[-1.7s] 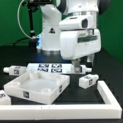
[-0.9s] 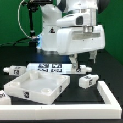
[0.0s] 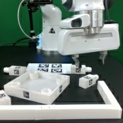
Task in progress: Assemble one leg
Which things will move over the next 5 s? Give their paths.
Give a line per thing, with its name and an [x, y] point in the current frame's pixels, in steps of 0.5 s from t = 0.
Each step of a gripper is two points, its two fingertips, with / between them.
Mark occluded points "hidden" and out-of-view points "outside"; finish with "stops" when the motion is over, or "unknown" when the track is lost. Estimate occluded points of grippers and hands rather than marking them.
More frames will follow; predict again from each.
white table leg with tags: [88, 81] [88, 81] [88, 81] [88, 81] [88, 81] [88, 81] [75, 70] [62, 61] [59, 61] [60, 64] [59, 65]
gripper: [82, 67]/[100, 65] [82, 69]/[102, 68] [72, 72]/[86, 75] [75, 74]/[89, 77] [79, 80]/[92, 84] [83, 81]/[88, 83] [67, 67]/[73, 68] [62, 64]/[68, 64] [49, 61]/[55, 61] [59, 68]/[65, 68] [56, 66]/[62, 66]

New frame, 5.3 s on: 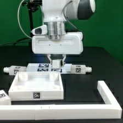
white table leg with tags: [57, 63] [59, 70] [59, 71] stops
white square tabletop: [37, 86] [37, 86] [37, 86] [37, 86] [37, 86] [37, 86] [37, 86] [37, 86] [39, 86] [51, 89] [70, 93]
gripper: [54, 65]/[61, 65] [51, 64]/[65, 65] [47, 64]/[62, 64] [35, 65]/[52, 64] [36, 65]/[52, 64] [13, 72]/[32, 71] [8, 76]/[27, 75] [7, 85]/[26, 85] [12, 86]/[23, 86] [23, 86]/[24, 86] [44, 93]/[45, 93]

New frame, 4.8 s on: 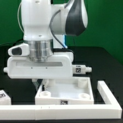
white table leg with tags: [59, 71] [59, 71] [59, 71] [59, 71] [59, 71] [59, 71] [59, 71] [59, 71] [59, 71] [60, 71] [72, 65]
white square tabletop: [65, 92] [77, 94] [79, 95] stops
gripper: [38, 90]/[40, 90] [47, 95]/[49, 95] [49, 96]/[53, 96] [41, 96]/[61, 96] [45, 75]/[66, 75] [49, 74]/[69, 73] [53, 65]/[71, 64] [50, 70]/[67, 70] [52, 70]/[68, 70] [56, 71]/[65, 71] [66, 68]/[74, 67]

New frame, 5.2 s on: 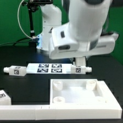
white table leg with tags: [80, 61] [83, 63] [90, 63] [93, 70] [96, 76] [100, 81] [101, 86] [101, 87] [101, 87] [101, 87] [100, 87]
gripper: [75, 61]/[83, 60] [73, 63]/[81, 62] [88, 59]/[97, 58] [85, 62]/[95, 61] [90, 73]/[100, 73] [96, 79]/[106, 78] [95, 83]/[105, 82] [95, 84]/[105, 83] [91, 75]/[112, 73] [84, 81]/[108, 79] [87, 81]/[111, 79]

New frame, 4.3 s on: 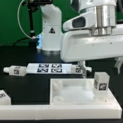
gripper: [89, 78]/[113, 75] [88, 80]/[112, 79] [93, 80]/[105, 80] [94, 79]/[105, 81] [98, 80]/[105, 83] [97, 78]/[107, 86] [92, 78]/[114, 82] [90, 81]/[115, 81] [97, 81]/[108, 82] [98, 80]/[105, 84] [102, 81]/[106, 85]

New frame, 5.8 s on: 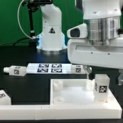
gripper: [92, 80]/[116, 83] [91, 83]/[110, 83] [95, 82]/[106, 84] [97, 82]/[104, 85] [99, 81]/[104, 86] [90, 82]/[112, 86] [90, 86]/[115, 86] [96, 86]/[107, 86] [95, 85]/[103, 88] [96, 84]/[100, 88] [89, 83]/[108, 89]

